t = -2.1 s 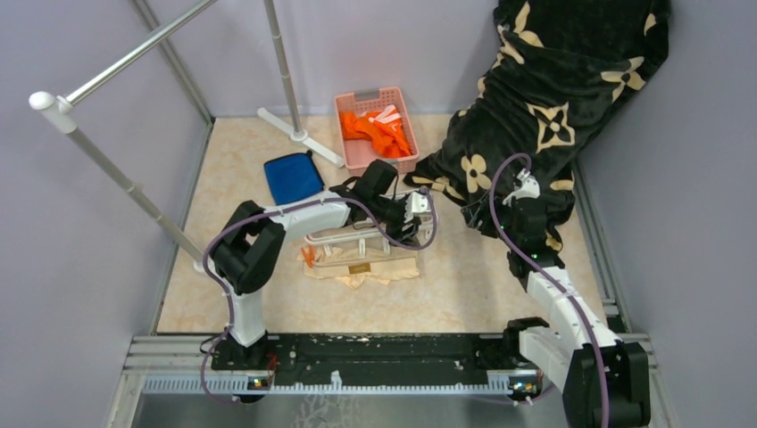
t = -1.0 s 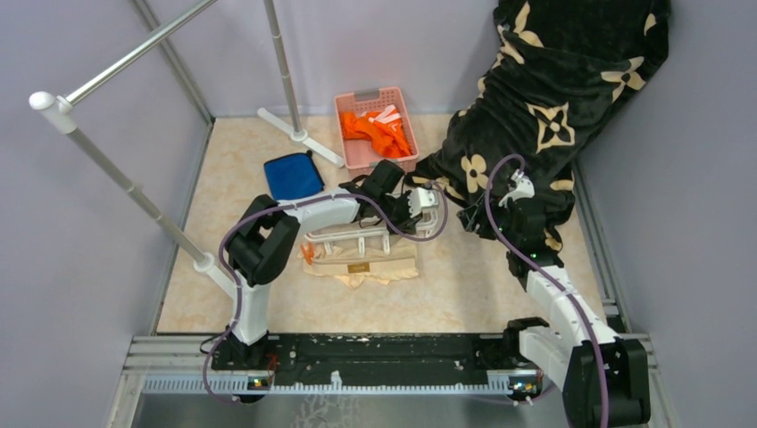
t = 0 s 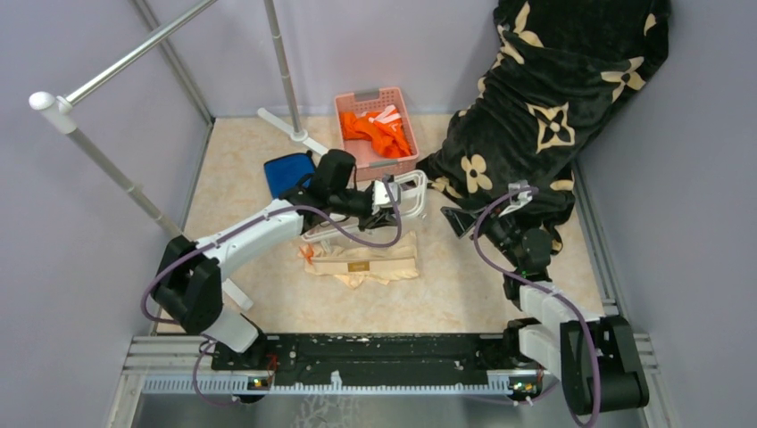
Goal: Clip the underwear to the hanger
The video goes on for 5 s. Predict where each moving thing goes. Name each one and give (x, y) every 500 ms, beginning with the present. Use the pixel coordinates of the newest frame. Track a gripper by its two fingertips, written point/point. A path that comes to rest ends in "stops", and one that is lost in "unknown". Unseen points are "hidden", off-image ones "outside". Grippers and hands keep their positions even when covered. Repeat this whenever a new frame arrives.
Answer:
robot's left gripper: (399, 215)/(399, 222) (380, 221)/(379, 228) stops
robot's right gripper: (444, 205)/(458, 198) (412, 219)/(418, 199) (403, 236)/(409, 211) (396, 238)/(399, 210) (388, 242)/(389, 216) stops

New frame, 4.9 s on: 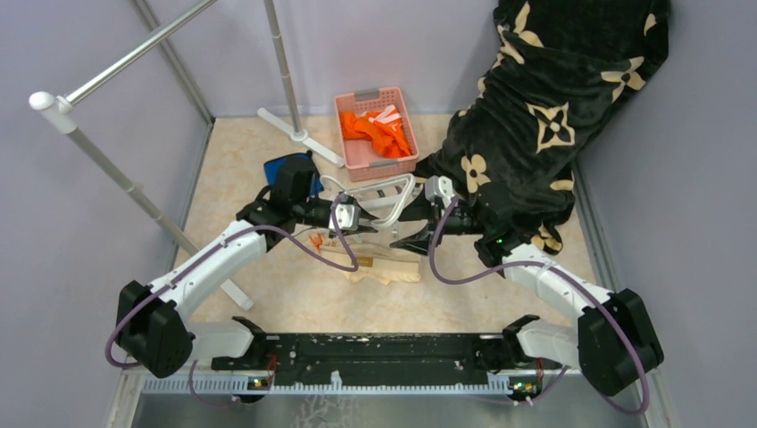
robot's left gripper: (380, 222)/(378, 229) (380, 222)/(379, 229) (380, 222)/(379, 229) (380, 222)/(379, 229) (380, 222)/(379, 229) (381, 219)/(380, 226) (385, 215)/(385, 221) (388, 202)/(388, 220) (389, 236)/(386, 251) (387, 235)/(389, 247) (385, 230)/(387, 249)
robot's right gripper: (389, 242)/(389, 220) (388, 239)/(388, 219) (388, 238)/(389, 218) (388, 237)/(389, 217) (388, 232)/(389, 218) (391, 220)/(391, 219) (400, 216)/(401, 215) stops

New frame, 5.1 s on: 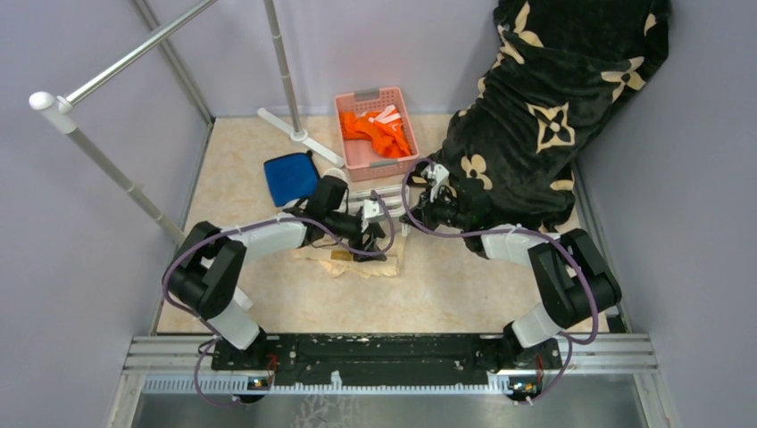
robot's left gripper: (385, 237)/(386, 257) (392, 239)/(392, 260) (385, 242)/(383, 265) (383, 246)/(379, 263) (378, 256)/(377, 263) (377, 247)/(377, 247) (383, 254)/(383, 254) (396, 263)/(396, 266) (399, 266)/(407, 282) (394, 251)/(396, 269) (400, 256)/(397, 272)

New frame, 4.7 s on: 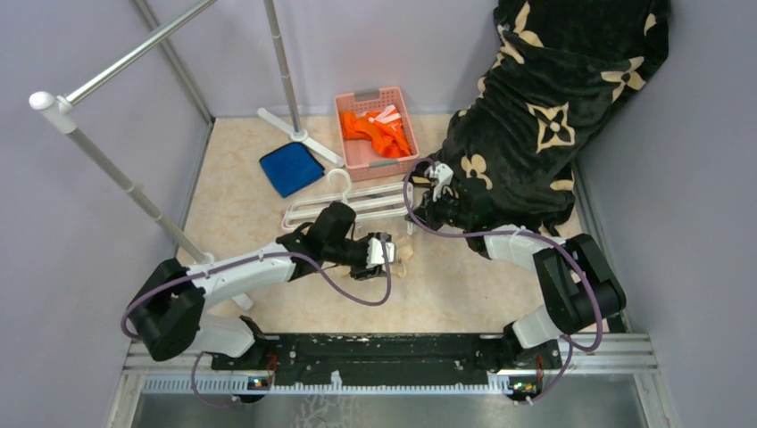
robot's left gripper: (391, 258)/(389, 275) (402, 257)/(398, 273) (394, 255)/(390, 269) (391, 258)/(389, 264) (381, 278)/(380, 283) (383, 268)/(380, 277) (389, 256)/(386, 269) (400, 246)/(394, 264) (393, 258)/(387, 272) (382, 256)/(378, 270) (381, 263)/(380, 264)

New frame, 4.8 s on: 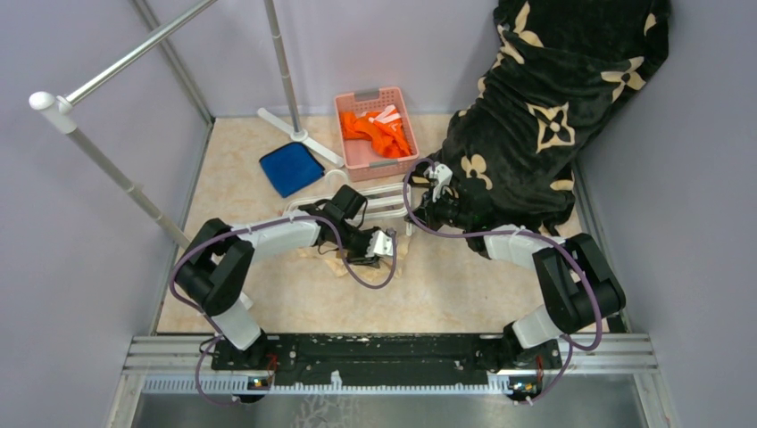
white clip hanger: (347, 206) (340, 214) (334, 222) (330, 229) (330, 230) (332, 233) (332, 234) (332, 237) (330, 237) (333, 234) (343, 229)
beige underwear: (352, 254) (348, 259) (343, 263) (341, 267) (341, 267) (339, 270) (338, 271) (337, 273) (337, 273) (339, 273) (344, 272)
robot's left gripper: (382, 258)/(379, 266) (382, 263)/(382, 263) (384, 263)/(384, 263) (385, 263)/(385, 263) (385, 263)/(385, 263) (387, 266)/(387, 272) (385, 269)/(385, 275) (384, 274)/(384, 274) (386, 270)/(386, 270) (387, 270)/(387, 270) (389, 263)/(390, 271)
robot's right gripper: (406, 216)/(407, 215) (399, 219)/(400, 218) (392, 224)/(393, 223) (389, 230)/(389, 230) (388, 232)/(389, 232) (391, 234)/(392, 234) (391, 236)/(392, 236) (390, 243)/(391, 243) (388, 241)/(389, 240) (389, 242)/(389, 242) (404, 226)/(404, 226)

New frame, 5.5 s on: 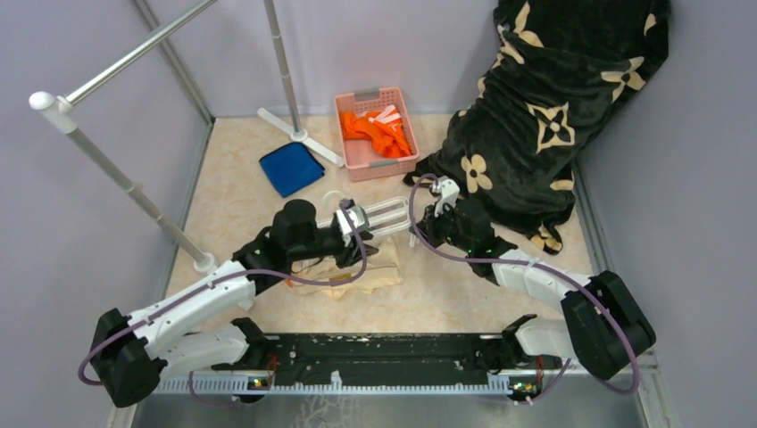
robot's left gripper: (374, 238)/(378, 249) (351, 225)/(359, 237) (323, 217)/(337, 223) (320, 214)/(335, 220) (372, 248)/(378, 265) (383, 240)/(390, 258) (388, 258)/(389, 280) (387, 262)/(388, 281) (382, 275)/(383, 278) (390, 264)/(390, 264) (389, 269)/(389, 269)
robot's right gripper: (413, 226)/(414, 225) (420, 227)/(421, 226) (425, 224)/(427, 223) (429, 221)/(431, 221) (424, 225)/(425, 225) (424, 226)/(425, 225) (422, 226)/(423, 225) (421, 227)/(422, 226) (420, 227)/(421, 226) (411, 236)/(412, 236) (402, 237)/(403, 237)

